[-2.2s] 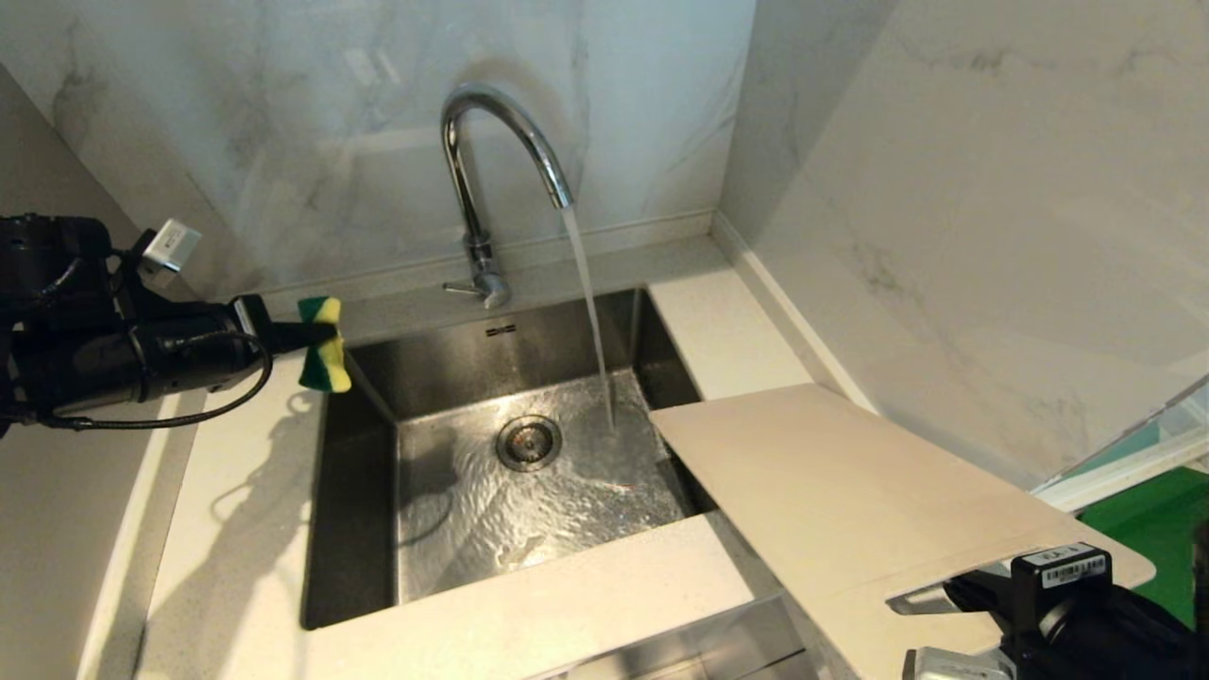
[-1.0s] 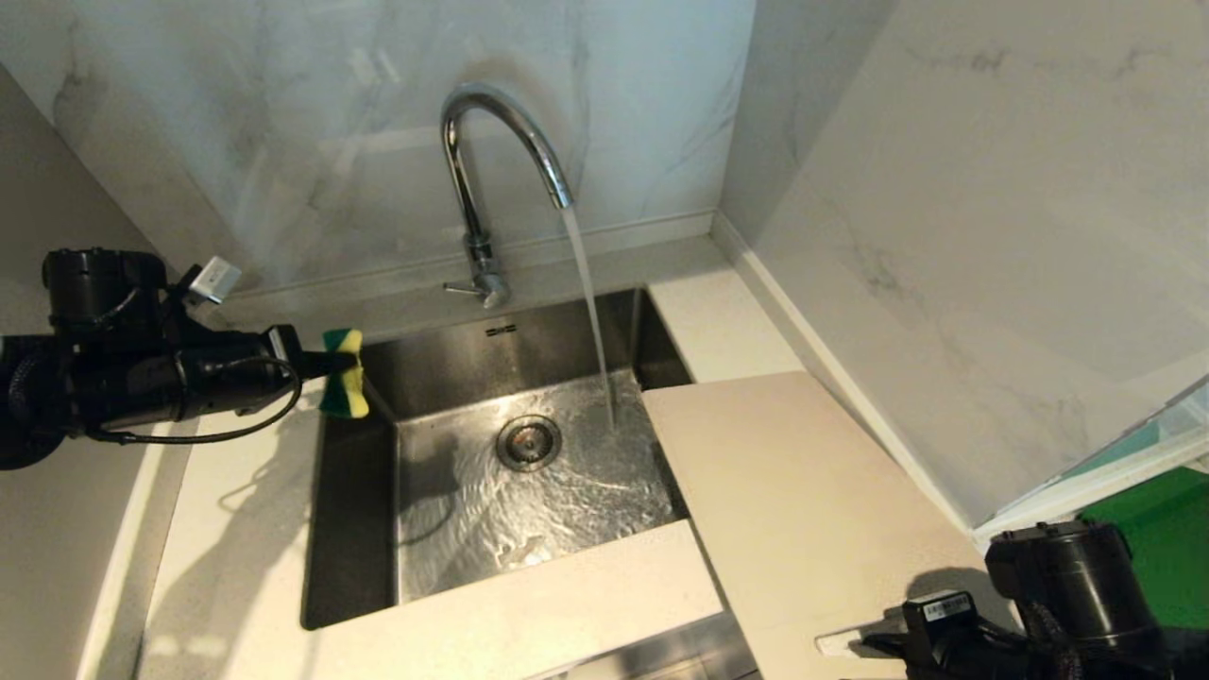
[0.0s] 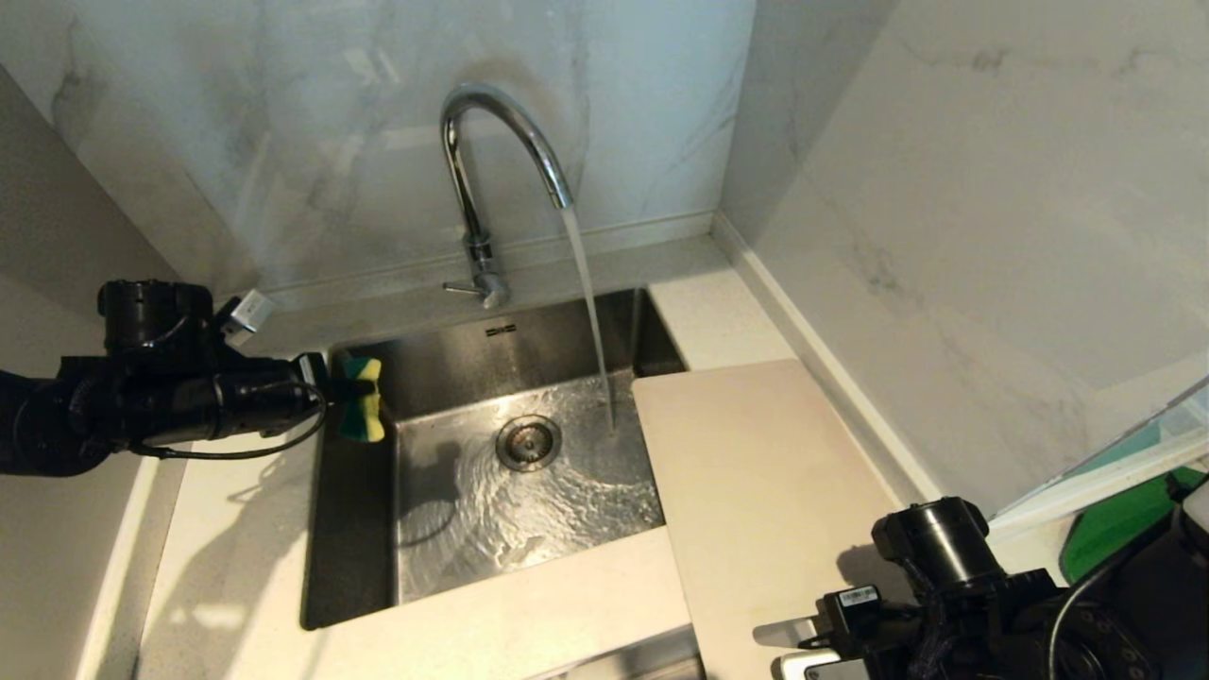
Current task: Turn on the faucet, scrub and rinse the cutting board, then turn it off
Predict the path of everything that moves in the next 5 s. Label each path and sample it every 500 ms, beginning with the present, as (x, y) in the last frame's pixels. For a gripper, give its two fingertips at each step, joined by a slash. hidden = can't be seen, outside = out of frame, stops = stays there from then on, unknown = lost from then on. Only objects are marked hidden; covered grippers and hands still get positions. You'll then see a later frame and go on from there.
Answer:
beige cutting board: (773, 529) (764, 522) (755, 515) (752, 511) stops
green and yellow sponge: (361, 399) (364, 401) (368, 404) (369, 405) (370, 406) (370, 406) (375, 404) (380, 403) (388, 406) (396, 410) (404, 414)
robot's left gripper: (363, 395)/(365, 394) (365, 397)/(366, 396) (368, 399)/(369, 398) (368, 400)/(369, 399) (371, 401)/(371, 400) (374, 401)/(374, 401) (378, 399)/(379, 399) (385, 398)/(386, 397) (391, 399)/(392, 398) (398, 403)/(400, 403) (407, 409)/(408, 408)
robot's right gripper: (814, 678)/(808, 660) (791, 673)/(784, 654) (777, 678)/(770, 661) outside/(757, 646) outside/(758, 624) outside/(764, 610) (779, 652)/(762, 533) (742, 499)/(775, 393) (725, 383)/(794, 310) (776, 310)/(818, 292) (892, 310)/(894, 310)

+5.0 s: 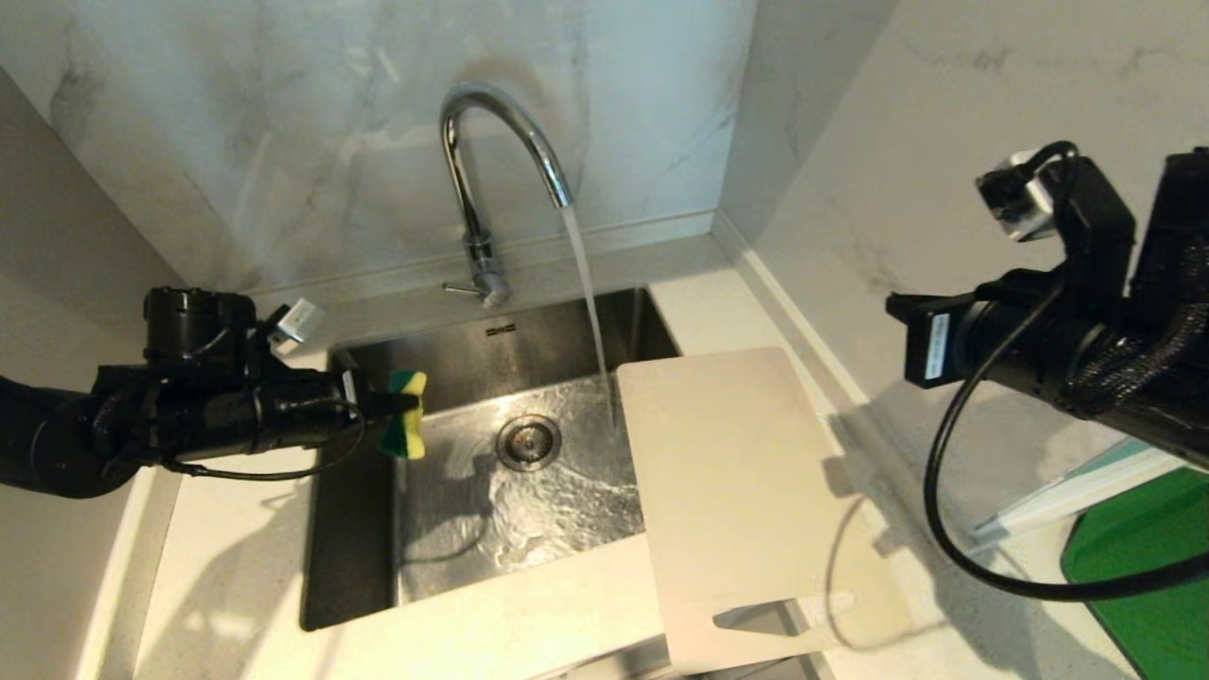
green and yellow sponge: (404, 414) (411, 418) (416, 423) (418, 428) (420, 430) (422, 432) (425, 434) (428, 437) (430, 440) (412, 420) (348, 404)
robot's left gripper: (407, 409)/(408, 408) (414, 413)/(415, 412) (419, 418)/(420, 418) (420, 422)/(422, 422) (424, 424)/(425, 424) (426, 426)/(428, 425) (430, 429)/(431, 429) (430, 431)/(431, 430) (433, 435)/(434, 434) (424, 420)/(425, 419) (362, 384)/(363, 384)
robot's right gripper: (892, 310)/(894, 310) (1024, 317)/(1027, 317) (1173, 429)/(1176, 428) outside outside outside outside outside outside outside outside

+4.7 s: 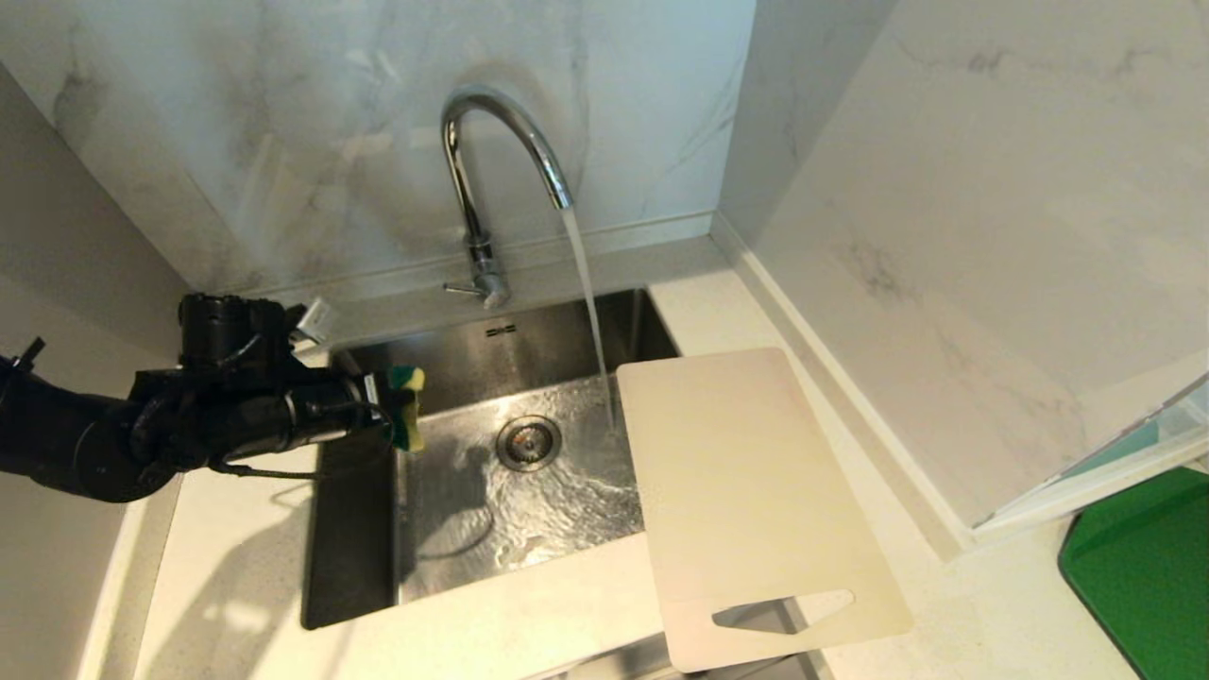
green and yellow sponge: (402, 408) (321, 403) (282, 442) (264, 463) (257, 470) stops
robot's left gripper: (406, 403)/(408, 403) (324, 390)/(326, 390) (269, 433)/(271, 432) (253, 472)/(272, 469) (219, 459)/(281, 447) (261, 379)/(307, 364) (378, 305)/(379, 305) (450, 284)/(451, 284) (471, 283)/(471, 282) (483, 295)/(484, 295) (473, 293)/(474, 293)

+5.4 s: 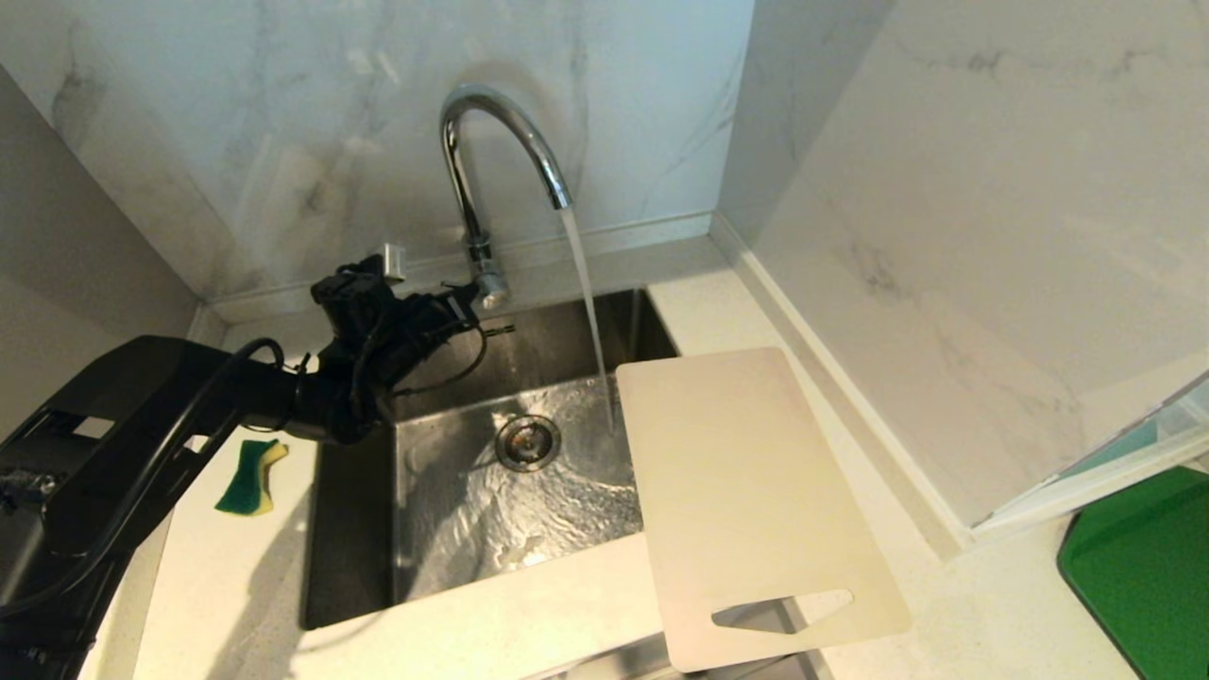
robot's left gripper: (464, 290)/(465, 290) (450, 285)/(451, 285) (445, 283)/(446, 282) (473, 295)/(473, 294) (442, 279)/(443, 279) (270, 264)/(272, 263) (77, 243)/(79, 243) outside outside outside outside

